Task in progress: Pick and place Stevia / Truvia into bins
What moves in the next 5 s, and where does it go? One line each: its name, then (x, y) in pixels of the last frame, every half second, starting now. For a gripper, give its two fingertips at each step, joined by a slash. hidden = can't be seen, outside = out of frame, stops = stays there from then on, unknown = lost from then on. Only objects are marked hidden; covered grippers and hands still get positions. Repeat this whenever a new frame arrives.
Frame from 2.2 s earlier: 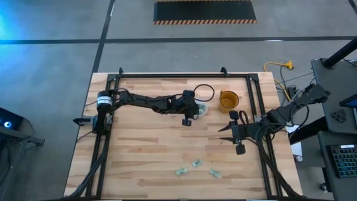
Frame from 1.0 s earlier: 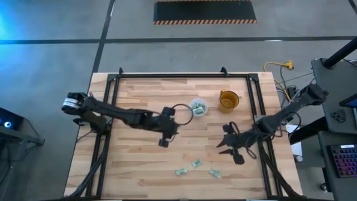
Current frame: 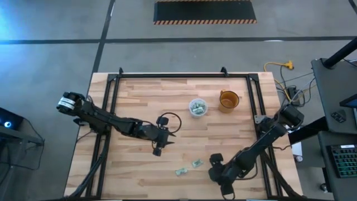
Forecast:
green sweetener packet: hidden hidden hidden hidden hidden hidden (198, 113) (196, 109) (195, 106) hidden (196, 107)
robot's right gripper: (214, 180)/(212, 175) (215, 178)/(214, 173) (216, 173)/(216, 168) (217, 170)/(217, 170) (210, 167)/(210, 167) (201, 146)/(201, 146) (196, 115)/(196, 115) (195, 105)/(195, 105) (193, 106)/(193, 106) (194, 108)/(194, 108) (194, 109)/(195, 108)

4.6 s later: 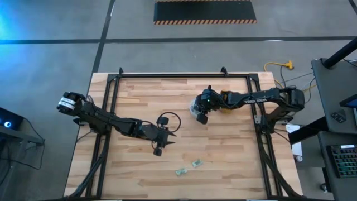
green sweetener packet: (197, 163) (197, 163) (197, 163) (197, 163) (197, 163) (197, 163) (197, 158) (199, 143) (200, 128) (199, 113) (196, 107)
robot's right gripper: (195, 109)/(195, 109) (194, 108)/(195, 106) (197, 110)/(198, 106) (206, 148)/(205, 144) (202, 161)/(201, 158) (200, 161)/(199, 159) (200, 161)/(199, 158) (200, 159)/(200, 159) (203, 139)/(203, 139) (203, 107)/(203, 107) (199, 107)/(199, 107)

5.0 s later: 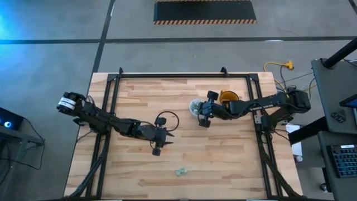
green sweetener packet: (181, 171) (181, 171) (181, 171) (181, 171) (181, 171) (181, 172) (182, 174) (181, 173) (180, 170) (186, 143) (193, 118)
robot's left gripper: (174, 136)/(173, 141) (174, 136)/(173, 141) (174, 136)/(173, 141) (174, 136)/(173, 141) (173, 145)/(171, 150) (178, 165)/(175, 169) (181, 172)/(178, 176) (180, 171)/(177, 175) (178, 172)/(178, 172) (186, 143)/(186, 143) (194, 119)/(194, 119)
robot's right gripper: (199, 107)/(199, 107) (198, 110)/(198, 110) (198, 110)/(198, 110) (200, 108)/(201, 105) (199, 109)/(200, 107) (199, 120)/(199, 118) (202, 126)/(202, 124) (203, 127)/(203, 125) (203, 127)/(203, 125) (204, 127)/(204, 125) (211, 134)/(211, 132)

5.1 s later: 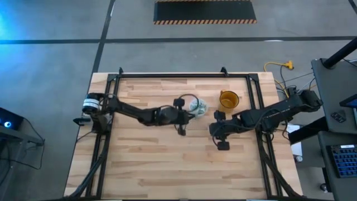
green sweetener packet: (195, 114) (199, 108) (199, 108) (198, 108) (198, 108) (198, 107) (198, 105) stops
robot's left gripper: (194, 115)/(194, 115) (197, 106)/(197, 106) (197, 105)/(197, 107) (194, 103)/(195, 109) (186, 108)/(187, 114) (183, 109)/(184, 115) (183, 109)/(183, 115) (182, 112)/(182, 118) (163, 110)/(162, 117) (138, 112)/(137, 119) (142, 115)/(141, 122)
robot's right gripper: (211, 135)/(211, 133) (211, 135)/(211, 133) (204, 117)/(204, 115) (203, 109)/(203, 108) (199, 114)/(199, 113) (198, 115)/(198, 114) (199, 112)/(199, 110) (198, 117)/(199, 115) (220, 118)/(220, 116) (233, 118)/(233, 116) (228, 124)/(228, 122)

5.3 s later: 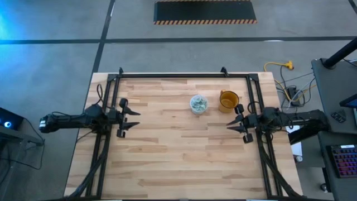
robot's right gripper: (227, 128)/(226, 126) (228, 131)/(227, 129) (224, 122)/(224, 120) stops

